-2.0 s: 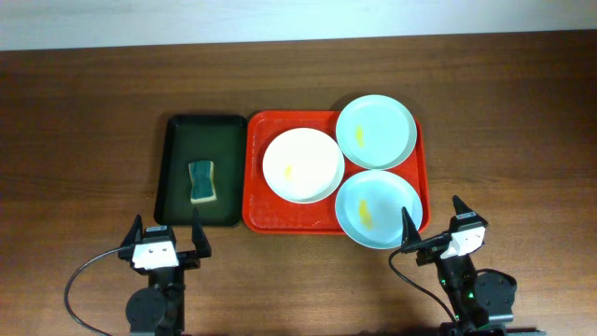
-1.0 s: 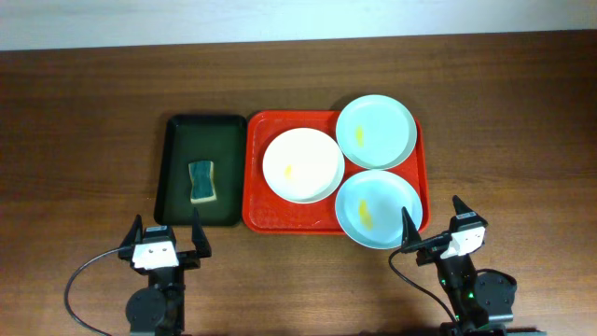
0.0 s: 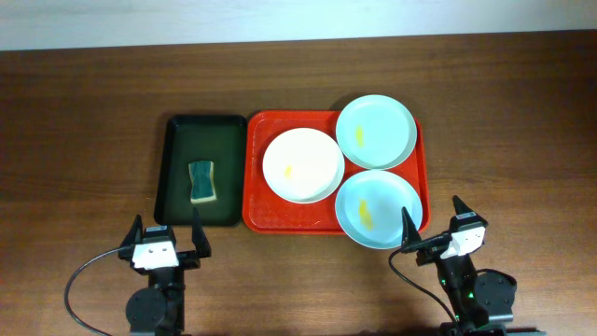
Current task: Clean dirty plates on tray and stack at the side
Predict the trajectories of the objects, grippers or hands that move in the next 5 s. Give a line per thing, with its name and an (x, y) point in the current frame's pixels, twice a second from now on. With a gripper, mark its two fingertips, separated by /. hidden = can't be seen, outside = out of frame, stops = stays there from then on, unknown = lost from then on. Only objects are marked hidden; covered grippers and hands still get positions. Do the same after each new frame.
robot's left gripper: (141, 216)/(192, 209) (141, 216)/(192, 209) (141, 216)/(192, 209) (148, 212)/(199, 209) (140, 207)/(196, 208) (129, 168)/(190, 170) (174, 166)/(214, 167) (206, 171)/(213, 170) (204, 174)/(227, 171) (204, 180)/(224, 178) (187, 164)/(198, 162)
robot's right gripper: (405, 208)/(452, 197) (405, 208)/(452, 197) (405, 208)/(452, 197) (405, 208)/(452, 197) (405, 208)/(452, 199) (421, 187)/(474, 175) (407, 142)/(428, 145) (354, 150)/(388, 149) (341, 147)/(359, 147) (337, 154)/(355, 154) (335, 149)/(353, 149)

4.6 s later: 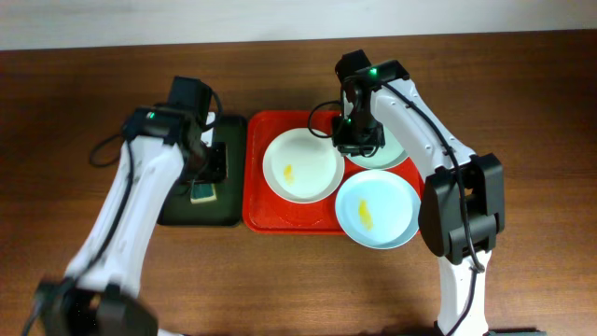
green and yellow sponge: (202, 181) (202, 181) (202, 181) (202, 181) (202, 181) (202, 181) (202, 181) (202, 181) (202, 181) (201, 169) (197, 133)
robot's left gripper: (199, 176)/(218, 174) (184, 164)/(200, 162) (187, 164)/(200, 163) (190, 164)/(203, 163) (188, 164)/(202, 162) (183, 174)/(206, 170) (195, 177)/(205, 175) (196, 183)/(209, 180) (199, 185)/(208, 183) (200, 164)/(200, 164) (195, 131)/(195, 131)
robot's right gripper: (343, 154)/(350, 154) (333, 149)/(355, 149) (339, 159)/(345, 159) (340, 165)/(345, 164) (342, 165)/(342, 165) (340, 165)/(340, 165) stops

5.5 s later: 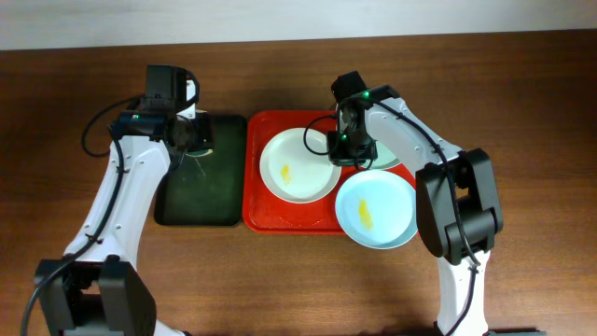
green and yellow sponge: (198, 136) (198, 136) (198, 136) (198, 136) (198, 136) (198, 136) (198, 136) (198, 136) (198, 137) (199, 138) (214, 149)
robot's left gripper: (196, 135)/(196, 135) (196, 135)/(196, 135) (196, 135)/(196, 135) (196, 135)/(196, 135) (196, 135)/(196, 135) (196, 135)/(196, 135) (196, 135)/(196, 135) (196, 135)/(196, 135) (196, 135)/(196, 135) (196, 137)/(196, 137) (210, 141)/(210, 141)

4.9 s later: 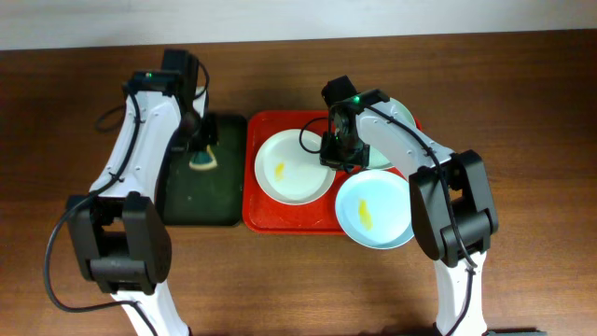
green and yellow sponge: (202, 150) (259, 142) (272, 159) (273, 162) (280, 161) (275, 161) (275, 163) (283, 164) (291, 164) (288, 163) (296, 165)
robot's left gripper: (204, 150)/(204, 150) (262, 139)/(262, 139) (274, 156)/(274, 156) (275, 163)/(275, 163) (293, 164)/(293, 164) (273, 156)/(273, 156) (276, 169)/(276, 169) (294, 176)/(294, 176) (294, 163)/(294, 163) (280, 158)/(280, 158) (307, 166)/(307, 166)

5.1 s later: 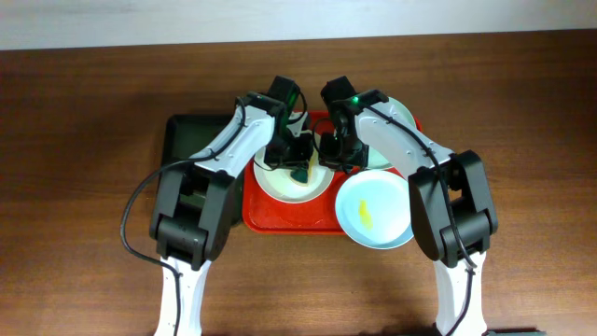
white plate: (294, 165) (293, 165) (293, 164) (293, 164) (293, 164) (293, 164) (292, 164) (289, 165) (287, 164) (288, 161) (281, 153)
green and yellow sponge: (301, 166) (247, 147) (213, 150) (203, 167) stops
robot's left gripper: (307, 166)/(307, 166) (255, 130)/(255, 130) (200, 149)/(200, 149) (199, 170)/(204, 170) (155, 122)/(187, 116) (106, 125)/(153, 105) stops
robot's right gripper: (333, 169)/(333, 169) (332, 169)/(332, 169) (332, 169)/(332, 169) (332, 169)/(332, 169) (332, 169)/(332, 169) (329, 169)/(335, 170) (330, 167)/(332, 168) (329, 169)/(331, 170) (326, 171)/(327, 171) (331, 171)/(331, 172) (326, 157)/(326, 157)

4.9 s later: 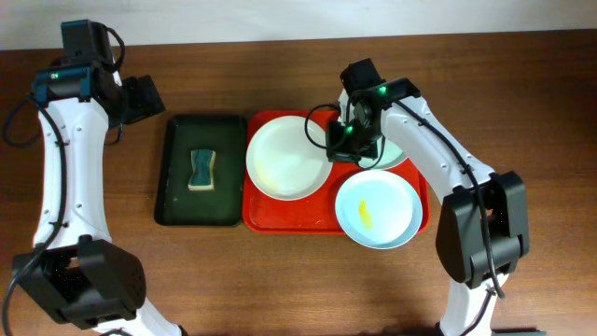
white plate: (289, 158) (248, 136) (214, 126) (222, 101) (200, 82) (199, 79) (199, 77) (229, 95) (260, 113) (318, 129) (418, 143)
robot's right gripper: (330, 160)/(330, 160) (291, 139)/(291, 139) (259, 125)/(259, 124) (266, 97)/(266, 97) (236, 78)/(236, 78) (222, 72)/(222, 72) (222, 71)/(222, 71) (230, 71)/(230, 71) (294, 111)/(294, 111) (369, 115)/(369, 115) (482, 143)/(482, 143)

